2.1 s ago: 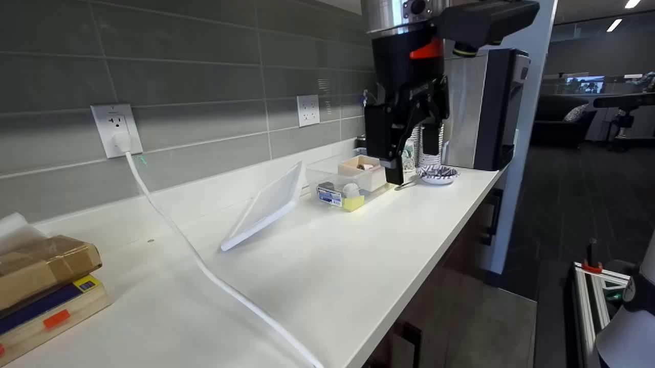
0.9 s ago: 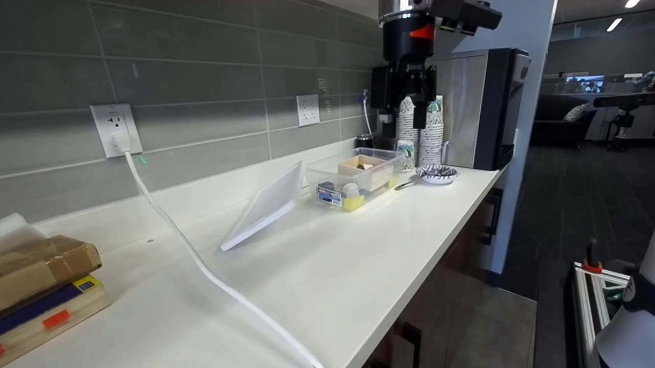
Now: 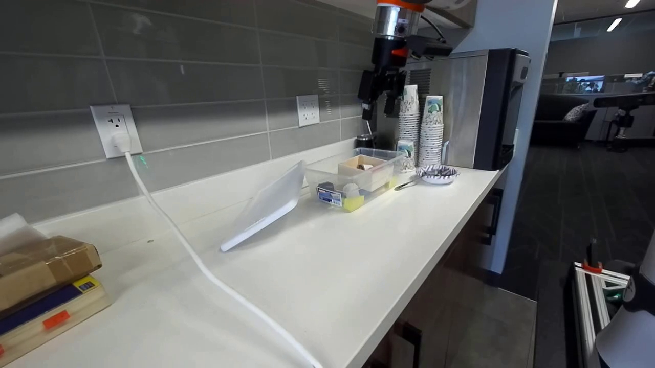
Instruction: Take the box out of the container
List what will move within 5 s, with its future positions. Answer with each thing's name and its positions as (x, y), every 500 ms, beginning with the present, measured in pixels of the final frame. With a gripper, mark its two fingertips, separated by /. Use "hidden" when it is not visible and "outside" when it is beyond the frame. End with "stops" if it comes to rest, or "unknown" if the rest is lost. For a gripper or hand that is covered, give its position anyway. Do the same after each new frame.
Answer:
gripper: (387, 114)/(368, 120) (380, 131)/(362, 137) (371, 143)/(352, 149) (361, 155)/(342, 162) (363, 157)/(344, 163) (362, 152)/(342, 158) (359, 153)/(339, 157) (360, 154)/(340, 158) (368, 166)/(348, 171) (363, 173)/(347, 178) (356, 176)/(351, 178)

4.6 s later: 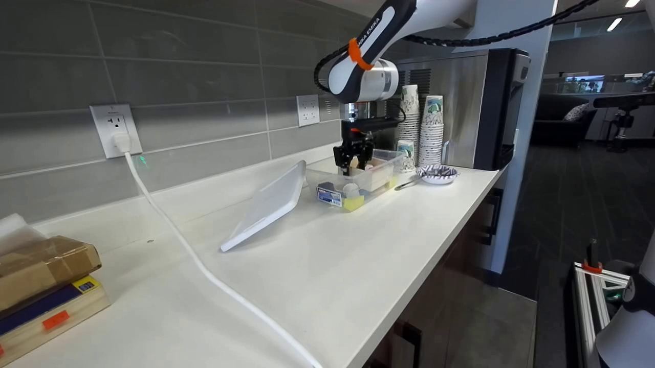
light wooden box: (365, 172) (366, 171) (368, 170) (368, 168) (370, 162) (378, 153) (387, 150) (393, 152) (398, 154) (401, 154) (405, 156)
translucent white plastic lid: (267, 208) (267, 208) (267, 208) (267, 208) (267, 208) (268, 210) (270, 222) stops
gripper: (362, 174)/(348, 178) (354, 176)/(352, 177) (354, 175)/(352, 176) (355, 173)/(353, 174) (354, 167)/(353, 167) (364, 157)/(362, 158) (373, 154)/(372, 155) (378, 156)/(377, 157) (385, 160)/(384, 161) (386, 156)/(385, 156) (391, 160)/(389, 161)

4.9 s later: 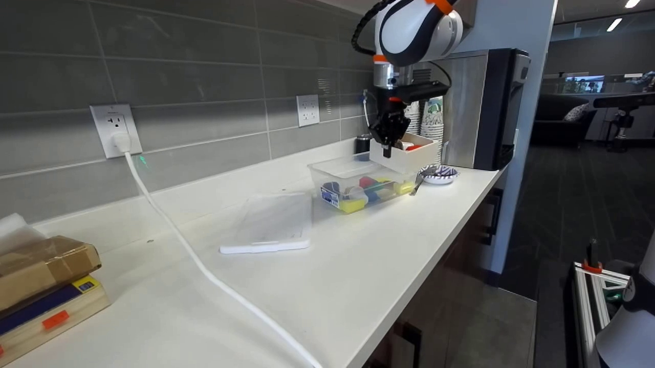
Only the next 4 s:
light wooden box: (403, 152) (410, 166) (417, 180) (415, 185) (405, 183) (393, 178) (385, 176) (386, 184) (387, 192)
clear plastic container: (364, 182) (362, 182) (359, 181) (358, 181) (355, 180) (348, 178) (343, 176) stops
gripper: (389, 156)/(388, 156) (395, 171)/(393, 172) (403, 188)/(401, 189) (400, 189)/(399, 190) (391, 186)/(389, 186) (378, 180)/(377, 180) (372, 178)/(371, 179) (377, 189)/(375, 190) (377, 194)/(372, 196)

